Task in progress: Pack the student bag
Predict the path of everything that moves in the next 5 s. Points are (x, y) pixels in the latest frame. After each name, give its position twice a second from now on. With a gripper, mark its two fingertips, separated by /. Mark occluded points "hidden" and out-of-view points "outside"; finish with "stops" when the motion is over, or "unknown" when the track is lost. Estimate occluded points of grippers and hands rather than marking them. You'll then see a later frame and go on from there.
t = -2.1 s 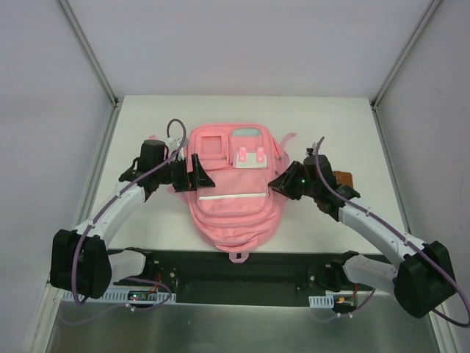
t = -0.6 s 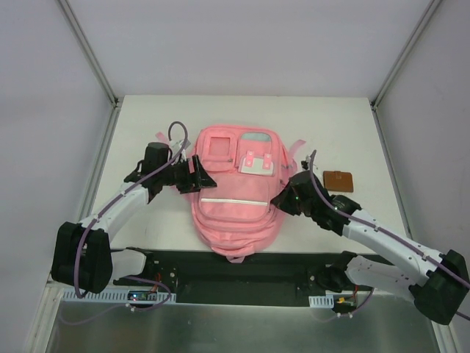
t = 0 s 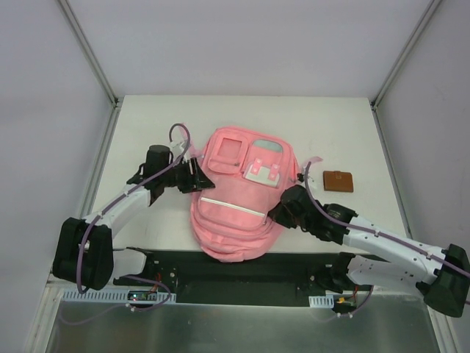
pink backpack: (242, 192) (241, 187) (243, 189) (238, 184) (226, 165) (229, 165) (231, 165) (233, 165) (235, 166) stops
robot's left gripper: (209, 186)/(215, 185) (212, 185)/(213, 185) (210, 184)/(210, 183) (201, 176)/(201, 176) (204, 173)/(204, 173) (207, 170)/(207, 170) (208, 169)/(209, 168) stops
robot's right gripper: (269, 214)/(269, 214) (277, 203)/(277, 203) (267, 220)/(267, 220) (267, 197)/(267, 197) (266, 192)/(266, 192) (264, 186)/(271, 191) (268, 188)/(279, 183) (267, 189)/(275, 182) (268, 188)/(269, 186) (252, 195)/(252, 195) (223, 199)/(224, 198)

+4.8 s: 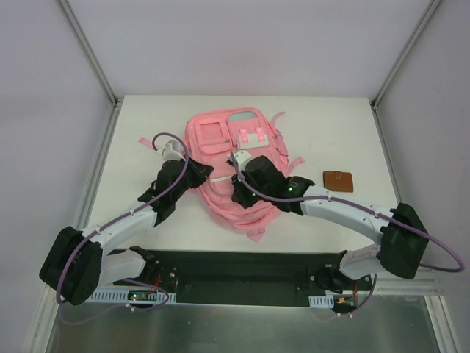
robot's left gripper: (212, 167)/(213, 167) (208, 168)/(210, 167) (204, 160)/(220, 158) (215, 156)/(230, 164) (228, 160)/(243, 177) (247, 170)/(257, 191) (249, 174)/(253, 181) (249, 174)/(249, 175) (243, 165)/(244, 166) (241, 161)/(241, 162) (238, 160)/(239, 160)
robot's right gripper: (233, 198)/(233, 198) (225, 201)/(237, 193) (273, 174)/(287, 179) (271, 174)/(273, 175) (269, 170)/(269, 170) (267, 167)/(267, 167) (267, 166)/(268, 166) (265, 159)/(274, 167) (329, 162)/(345, 179) (341, 173)/(362, 186) (332, 173)/(351, 184)

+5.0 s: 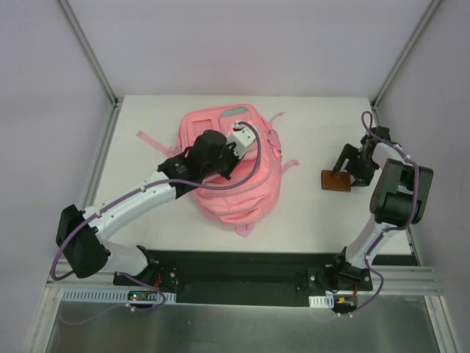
brown leather wallet: (336, 181) (325, 177) (320, 177) (326, 183) (323, 201) (322, 203) (322, 203) (322, 203) (321, 201) (321, 197) (308, 189)
robot's right gripper: (333, 174)/(351, 184) (338, 181)/(338, 181) (333, 179)/(333, 179) (336, 169)/(336, 169) (318, 178)/(323, 181) (323, 188)/(344, 201) (321, 184)/(340, 201) (318, 198)/(330, 217) (312, 193)/(322, 213) (313, 192)/(322, 207) (312, 190)/(322, 198)

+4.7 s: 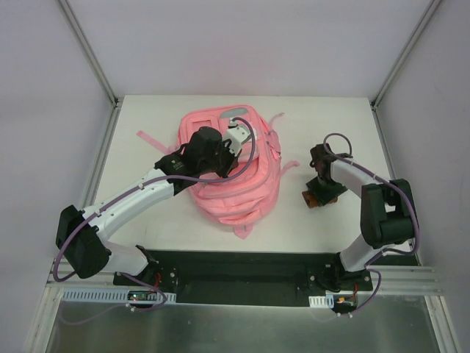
pink backpack: (229, 163) (229, 163) (228, 163) (227, 164) (224, 163) (219, 163) (218, 164) (218, 164) (216, 164) (211, 165) (212, 164)
brown leather wallet: (320, 196) (299, 185) (269, 178) (245, 181) (234, 186) (230, 190) (232, 183) (228, 171) (222, 163) hidden hidden
robot's left gripper: (236, 162)/(237, 162) (236, 161)/(236, 162) (234, 160)/(235, 160) (233, 161)/(233, 161) (232, 160)/(232, 161) (229, 162)/(230, 163) (230, 162)/(230, 162) (232, 163)/(233, 163) (232, 163)/(232, 163) (226, 151)/(240, 164) (189, 170)/(209, 170)
robot's right gripper: (314, 195)/(321, 204) (307, 175)/(319, 184) (264, 184)/(277, 186) (242, 185)/(256, 185) (238, 184)/(251, 184) (236, 180)/(244, 181) (243, 174)/(243, 174) (242, 160)/(242, 160) (234, 154)/(238, 162) (248, 163)/(261, 173) (230, 186)/(246, 187)

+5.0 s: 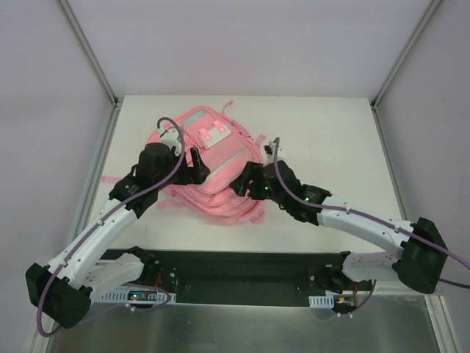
pink backpack: (211, 164) (213, 164) (214, 163) (214, 163) (215, 162) (215, 162) (213, 166) (222, 171) stops
robot's left gripper: (188, 168)/(209, 169) (184, 180)/(201, 175) (193, 177)/(198, 175) (195, 176)/(197, 175) (197, 175)/(198, 174) (198, 174)/(200, 173) (193, 176)/(194, 176) (191, 165)/(192, 165) (182, 158)/(195, 158) (179, 186)/(196, 182) (185, 182)/(198, 176)
robot's right gripper: (231, 184)/(248, 186) (217, 195)/(234, 193) (207, 199)/(225, 198) (210, 195)/(220, 194) (220, 197)/(220, 197) (251, 179)/(251, 179) (259, 165)/(259, 165) (245, 193)/(245, 193) (246, 192)/(257, 185) (231, 207)/(243, 200) (228, 207)/(242, 201)

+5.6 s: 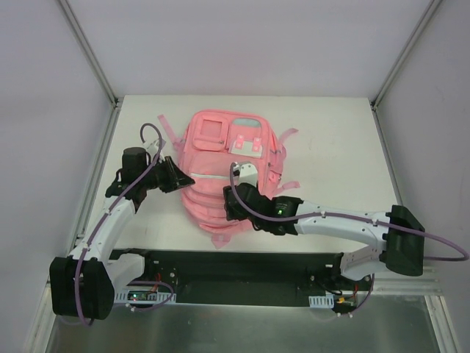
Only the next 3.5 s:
robot's left gripper: (193, 180)/(194, 180) (194, 180)/(195, 180) (196, 179)/(198, 179) (200, 181)/(200, 180) (201, 184)/(201, 184) (202, 185)/(202, 185) (195, 170)/(206, 171) (163, 160)/(186, 159)
robot's right gripper: (226, 205)/(240, 201) (232, 205)/(245, 202) (250, 197)/(250, 197) (269, 177)/(269, 177) (262, 161)/(262, 161) (271, 159)/(271, 159) (278, 174)/(294, 166) (310, 164)/(333, 171)

